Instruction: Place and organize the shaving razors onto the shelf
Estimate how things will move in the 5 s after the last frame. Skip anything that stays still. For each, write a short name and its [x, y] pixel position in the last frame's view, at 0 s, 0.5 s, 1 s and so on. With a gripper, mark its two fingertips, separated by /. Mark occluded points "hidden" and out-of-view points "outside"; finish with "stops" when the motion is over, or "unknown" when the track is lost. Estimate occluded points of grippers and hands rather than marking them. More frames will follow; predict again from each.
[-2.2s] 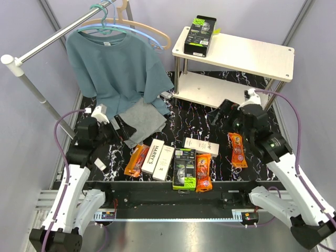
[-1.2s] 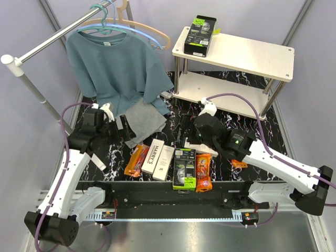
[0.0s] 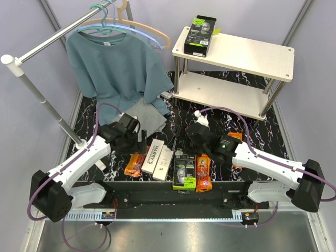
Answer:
green and black razor box: [184, 169] [184, 169] [184, 169] [184, 169] [184, 169] [184, 169] [183, 170] [176, 171] [173, 173] [175, 177] [173, 176]
robot's left gripper: [128, 153]/[146, 153] [151, 157]/[168, 158] [168, 160]/[183, 160] [171, 167]/[186, 164] [172, 169]/[187, 166] [171, 175]/[185, 172] [172, 176]/[183, 174] [165, 185]/[176, 185] [160, 185]/[173, 186] [159, 186]/[175, 186] [160, 185]/[176, 185]
robot's right gripper: [168, 146]/[185, 149] [174, 151]/[190, 157] [188, 160]/[202, 167] [187, 167]/[199, 173] [186, 169]/[198, 175] [186, 172]/[199, 177] [183, 173]/[194, 176] [175, 177]/[186, 179] [172, 179]/[182, 182] [173, 182]/[186, 188] [174, 177]/[186, 184]

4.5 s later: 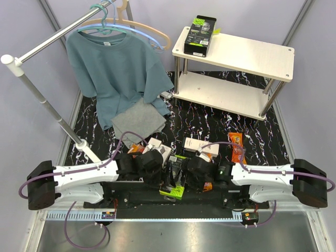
green and black razor box: [175, 177] [173, 176] [169, 175] [163, 174] [158, 174] stops
white Harry's box: [149, 154] [148, 154] [144, 154] [138, 153] [134, 154] stops
white box with H logo: [159, 162] [157, 161] [154, 161] [148, 161] [143, 161] stops
orange razor pack: [132, 160] [131, 159] [128, 159] [121, 158] [117, 158] stops
robot's left gripper: [159, 186]/[175, 186] [160, 185]/[176, 185] [155, 185]/[171, 186] [151, 186]/[168, 186] [146, 186]/[163, 187] [146, 186]/[163, 187] [151, 166]/[168, 165] [148, 169]/[165, 168] [142, 183]/[157, 181] [144, 183]/[158, 181] [147, 185]/[160, 182]
robot's right gripper: [173, 182]/[186, 188] [174, 177]/[186, 184] [165, 175]/[178, 182] [161, 175]/[175, 183] [155, 176]/[168, 185] [155, 176]/[168, 184] [171, 184]/[171, 184] [172, 185]/[181, 188] [166, 184]/[179, 190] [161, 182]/[174, 188] [157, 175]/[165, 183]

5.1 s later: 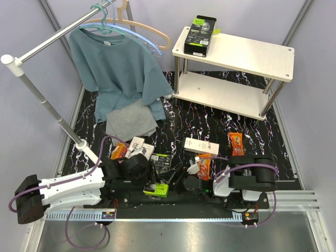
green and black razor box: [158, 175] [158, 175] [154, 177] [160, 172] [165, 169] [165, 174] [163, 172] [161, 170] [159, 169] [158, 169] [156, 174]
robot's left gripper: [147, 185]/[160, 182] [145, 184]/[161, 180] [141, 170]/[157, 167] [133, 166]/[150, 163] [145, 162]/[156, 164] [159, 163]/[164, 166] [161, 163]/[165, 164] [154, 159]/[157, 160] [151, 156]/[154, 157] [149, 156]/[154, 157] [132, 151]/[146, 151]
robot's right gripper: [158, 176]/[165, 183] [161, 178]/[163, 182] [158, 181]/[162, 184] [162, 175]/[167, 176] [169, 173]/[173, 173] [169, 179]/[173, 177] [167, 181]/[173, 178] [164, 184]/[169, 181] [164, 185]/[167, 184] [163, 185]/[166, 184] [164, 189]/[168, 188]

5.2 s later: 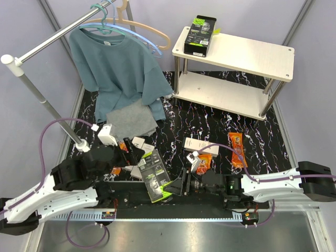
green and black razor box: [155, 176] [156, 175] [158, 139] [149, 103] [173, 36] [198, 21] [224, 21] [235, 26] [231, 35] [228, 39] [227, 40]
robot's left gripper: [127, 152]/[144, 151] [111, 154]/[131, 148] [108, 156]/[127, 149] [108, 159]/[128, 153] [118, 165]/[138, 161] [124, 168]/[143, 165] [129, 169]/[148, 166] [132, 169]/[151, 167] stops
robot's right gripper: [164, 189]/[169, 188] [166, 188]/[171, 187] [166, 155]/[172, 154] [155, 120]/[164, 120] [178, 55]/[185, 59] [203, 31]/[208, 38] [230, 30]/[233, 38] [237, 39]/[239, 48] [233, 45]/[235, 54] [231, 44]/[232, 53] [228, 44]/[229, 53]

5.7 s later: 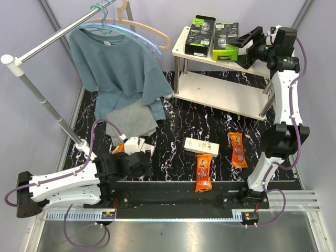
robot's left gripper: [133, 169]/[152, 168] [133, 169]/[152, 168] [133, 169]/[152, 168] [133, 169]/[152, 168] [133, 169]/[152, 168] [133, 169]/[152, 168] [132, 169]/[151, 168] [132, 169]/[151, 168] [132, 167]/[151, 167] [137, 164]/[157, 164] [142, 161]/[161, 162]
robot's right gripper: [228, 43]/[231, 58] [233, 46]/[242, 61] [235, 47]/[242, 58] [235, 43]/[240, 53] [228, 41]/[234, 51] [226, 38]/[232, 49] [227, 36]/[236, 51] [235, 33]/[246, 48] [215, 92]/[228, 102] [214, 140]/[228, 150] [211, 155]/[224, 165]

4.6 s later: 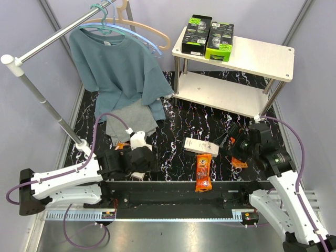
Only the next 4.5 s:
orange razor pack: [203, 173] [203, 173] [203, 173] [203, 173] [203, 173] [200, 170] [198, 163] [193, 135] [186, 93] [196, 65]
robot's right gripper: [214, 142]/[228, 152] [210, 160]/[222, 169] [204, 165]/[214, 172] [203, 170]/[211, 175] [202, 169]/[209, 173] [203, 171]/[203, 171] [200, 159]/[200, 159] [197, 147]/[197, 147] [189, 97]/[189, 97] [198, 62]/[198, 62]

